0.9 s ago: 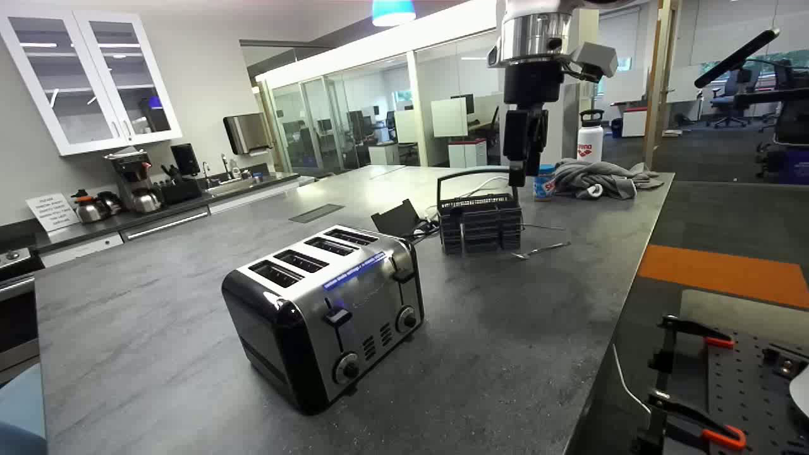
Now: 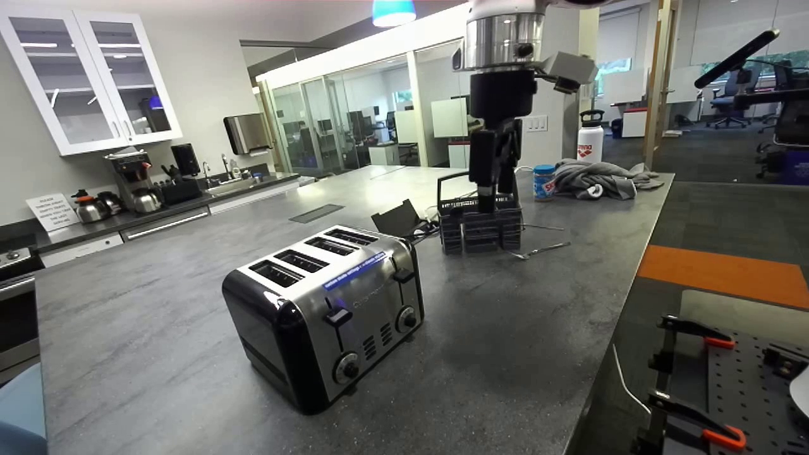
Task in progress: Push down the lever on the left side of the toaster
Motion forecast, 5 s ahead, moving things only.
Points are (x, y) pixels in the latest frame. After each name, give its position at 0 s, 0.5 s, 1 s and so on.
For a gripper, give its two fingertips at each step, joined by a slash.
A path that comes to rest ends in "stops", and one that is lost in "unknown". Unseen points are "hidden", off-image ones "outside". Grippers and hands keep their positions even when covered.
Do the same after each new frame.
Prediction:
black toaster lever: (338, 316) (338, 316) (338, 316) (338, 316) (338, 316) (338, 316) (339, 317) (341, 326) (344, 340) (346, 347) (346, 350)
gripper: (503, 192)/(486, 210) (427, 226)/(405, 252) (369, 270)/(354, 291) (338, 290)/(336, 292) (340, 287)/(340, 287) (351, 308)/(350, 308) (342, 310)/(342, 311) (340, 321)/(340, 321) (344, 334)/(343, 334) (346, 343)/(346, 343) (347, 346)/(347, 346)

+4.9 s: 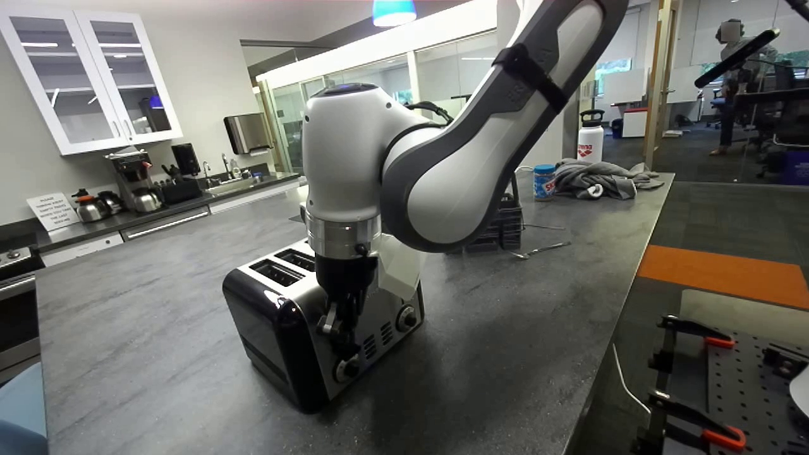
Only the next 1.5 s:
gripper: (347, 345)/(347, 346) (347, 349)/(347, 349) (343, 335)/(343, 336) (339, 281)/(339, 281)

